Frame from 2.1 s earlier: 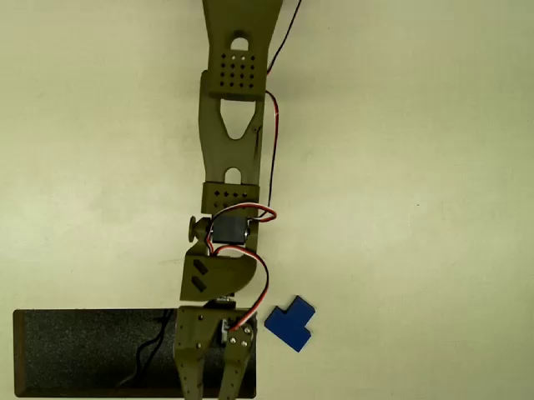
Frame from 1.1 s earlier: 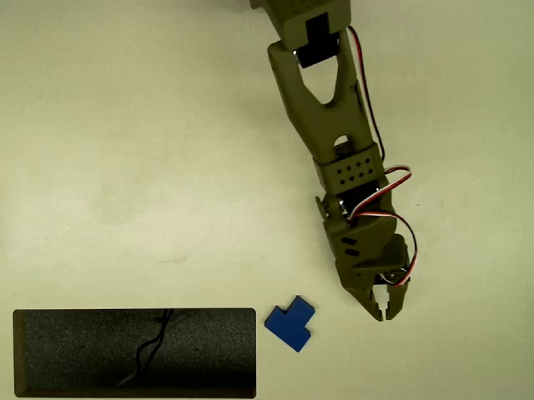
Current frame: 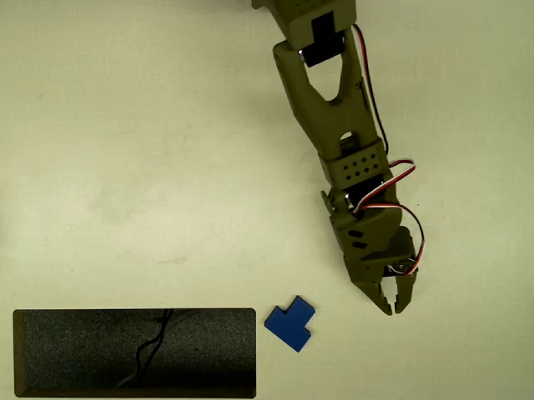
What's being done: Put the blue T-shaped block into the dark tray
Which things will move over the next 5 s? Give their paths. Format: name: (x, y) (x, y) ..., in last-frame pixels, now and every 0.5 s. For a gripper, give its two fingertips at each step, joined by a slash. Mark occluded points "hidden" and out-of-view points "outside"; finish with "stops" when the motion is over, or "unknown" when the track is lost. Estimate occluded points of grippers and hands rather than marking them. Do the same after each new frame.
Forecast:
blue T-shaped block: (291, 324) (291, 324) (291, 324) (291, 324) (279, 329) (263, 333) (250, 335) hidden hidden hidden hidden
robot gripper: (390, 314)/(398, 312) (389, 316)/(398, 314) (383, 312)/(391, 311) (351, 318)/(358, 317) (314, 320)/(322, 319) (284, 321)/(292, 320) (261, 322)/(270, 321) (243, 334)/(251, 333) (233, 349)/(240, 349) stops

